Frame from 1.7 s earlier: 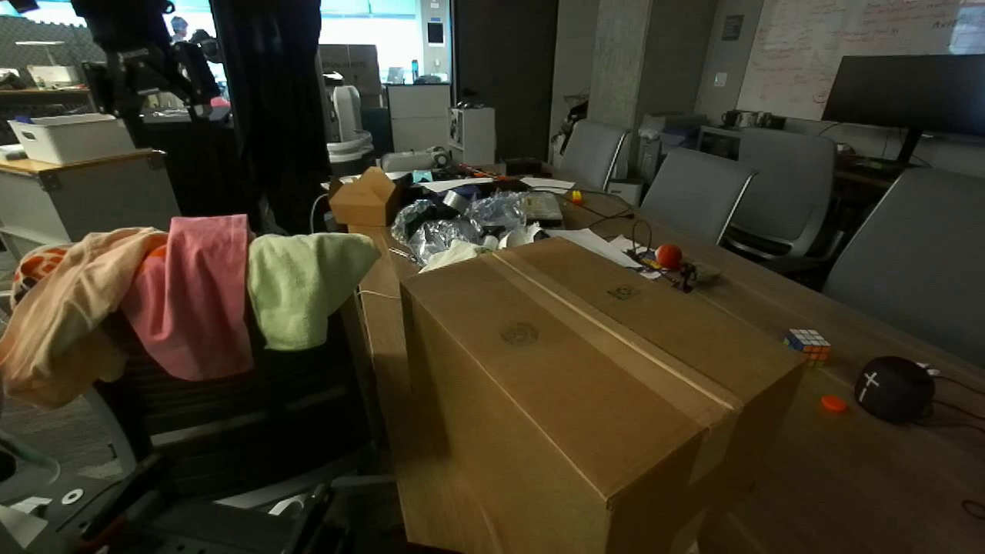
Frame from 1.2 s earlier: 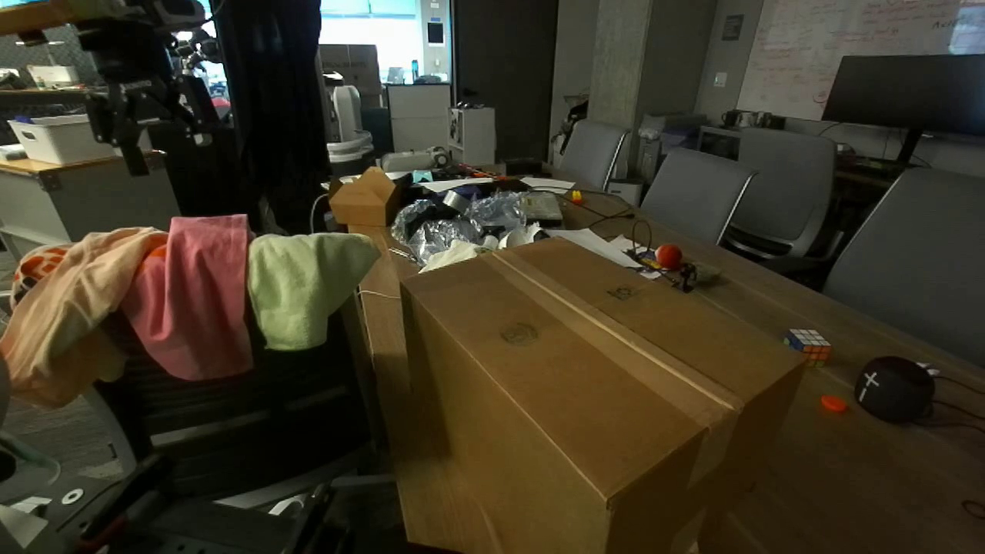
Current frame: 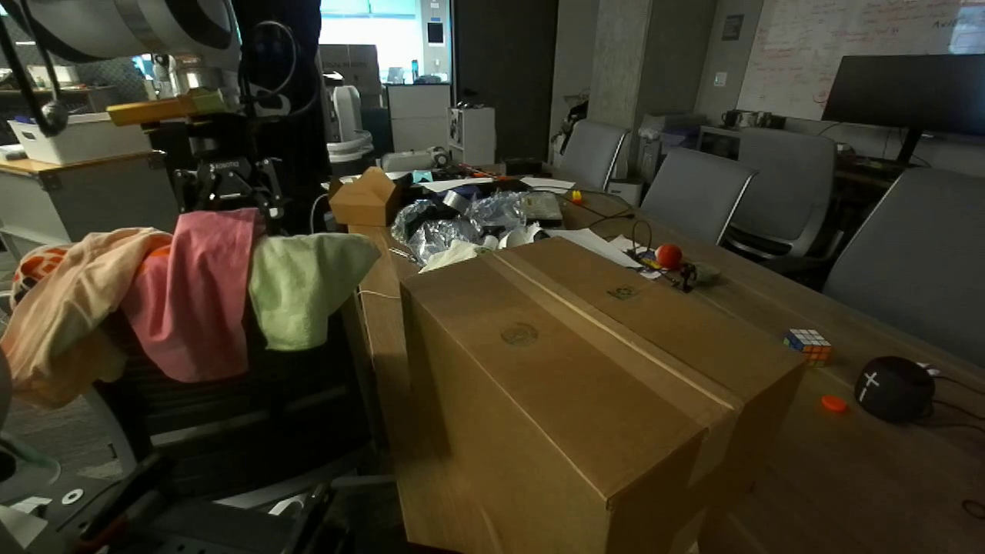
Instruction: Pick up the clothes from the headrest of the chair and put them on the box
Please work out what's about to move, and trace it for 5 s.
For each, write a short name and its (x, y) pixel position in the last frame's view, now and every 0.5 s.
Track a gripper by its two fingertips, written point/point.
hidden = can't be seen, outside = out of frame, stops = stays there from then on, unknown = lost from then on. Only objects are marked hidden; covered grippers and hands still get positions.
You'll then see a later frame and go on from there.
pink shirt: (194, 294) (197, 296) (198, 293) (194, 275) (185, 227) (183, 180) (211, 154) (273, 143) (326, 129) (354, 105) (382, 81)
light green towel: (305, 286) (308, 286) (308, 285) (299, 274) (281, 241) (275, 205) (295, 189) (339, 194) (375, 189) (391, 157) (407, 126)
gripper: (273, 236)/(216, 244) (277, 244)/(225, 251) (263, 246)/(244, 249) (253, 231)/(247, 232) (228, 171)/(223, 173) (216, 118)/(211, 119) (255, 82)/(251, 82) (330, 71)/(327, 69) (366, 58)/(365, 56) (362, 23)/(363, 21) outside

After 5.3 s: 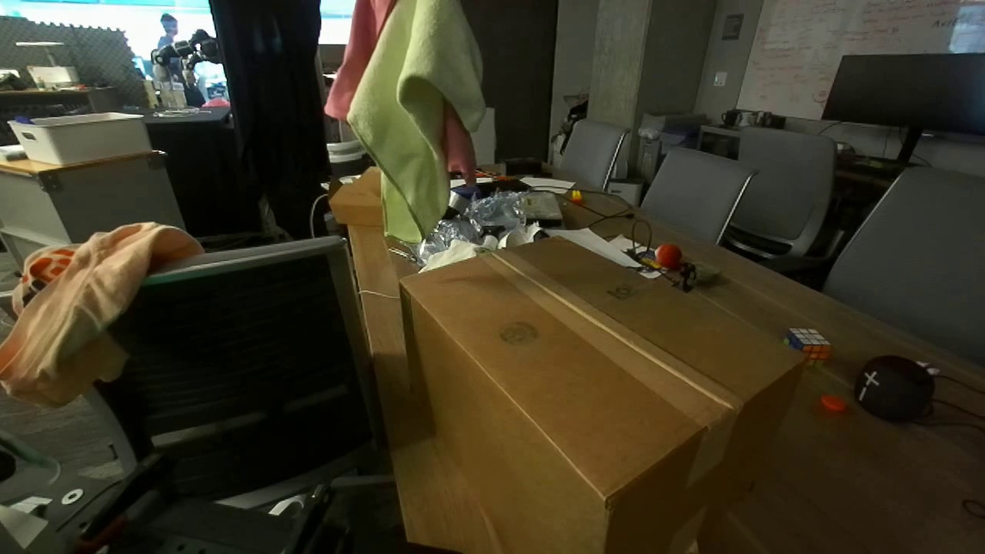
pink shirt: (400, 65) (443, 76) (483, 98) (507, 192) (510, 293) (504, 312) stops
light green towel: (417, 105) (453, 117) (486, 134) (498, 232) (489, 366) (456, 437) (436, 467) stops
gripper: outside outside outside (529, 8)/(537, 7) (492, 20)/(533, 14) (357, 71)/(401, 66) (200, 136)/(238, 131) (165, 167)/(179, 164) (146, 204)/(132, 203) (131, 225)/(92, 233) (143, 221)/(87, 236)

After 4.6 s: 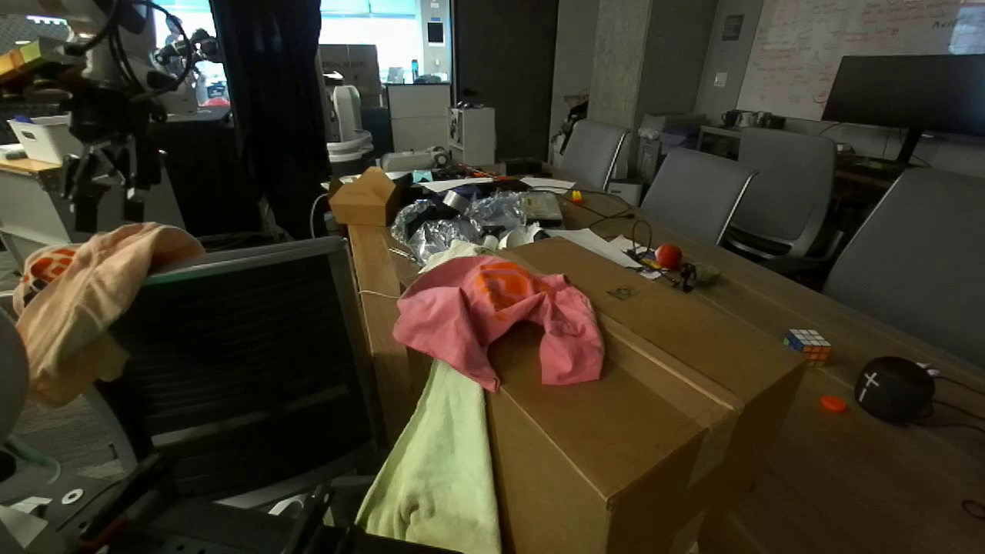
peach shirt: (83, 305) (83, 305) (84, 305) (85, 305) (86, 306) (94, 299) (124, 281) (203, 246) (273, 218) (297, 191) (319, 163)
gripper: (134, 223)/(89, 234) (148, 221)/(90, 236) (158, 226)/(97, 239) (171, 235)/(109, 247) (163, 246)/(133, 252) (155, 246)/(152, 247) (174, 196)/(171, 197) (228, 143)/(226, 144) (281, 108)/(279, 109) (306, 76)/(305, 76) (316, 10)/(315, 10)

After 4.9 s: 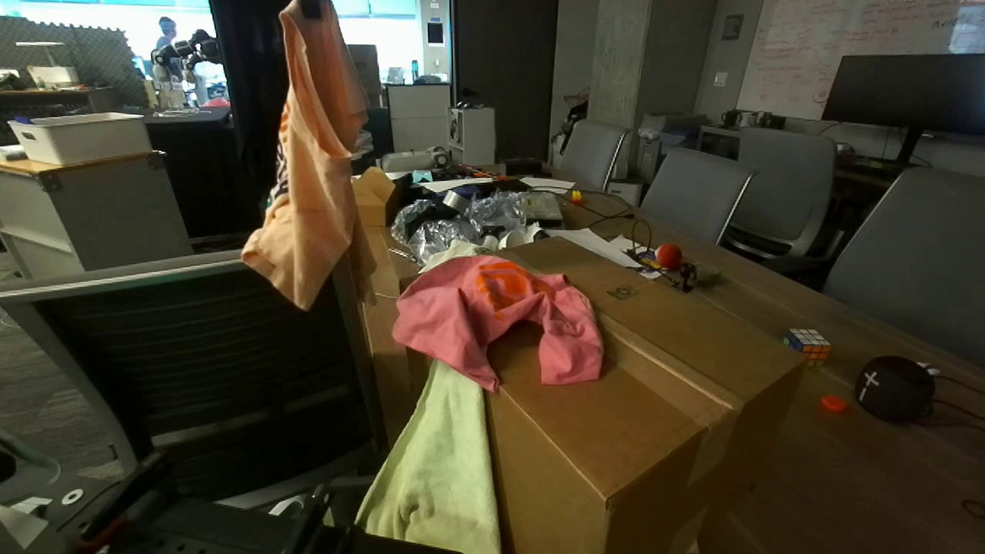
peach shirt: (312, 166) (361, 141) (370, 135) (386, 129) (404, 122) (408, 124) (415, 129) (438, 133) (443, 162) (446, 238) (448, 283)
gripper: (314, 20)/(313, 20) outside outside outside outside outside outside outside outside outside outside

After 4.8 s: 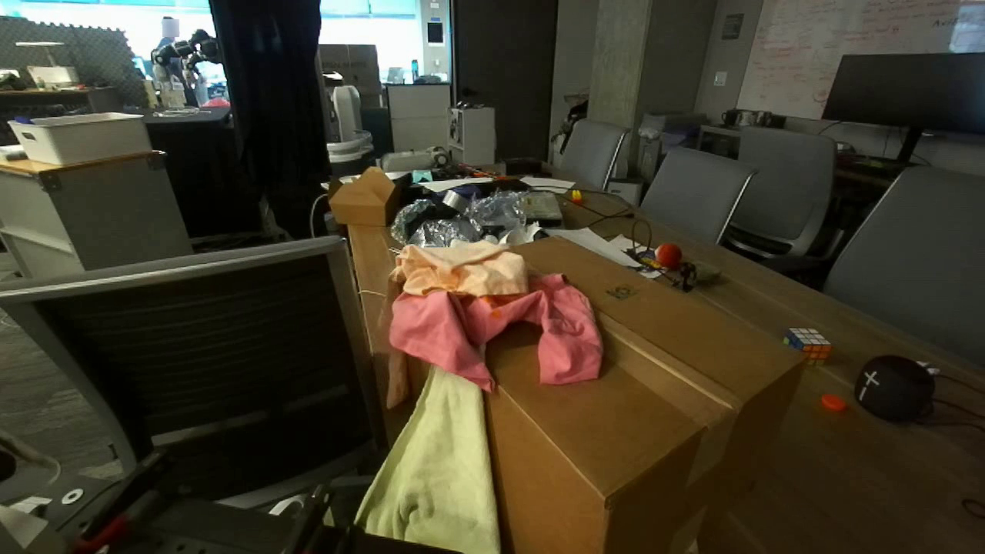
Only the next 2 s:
gripper: outside outside outside outside (309, 81)/(257, 79)

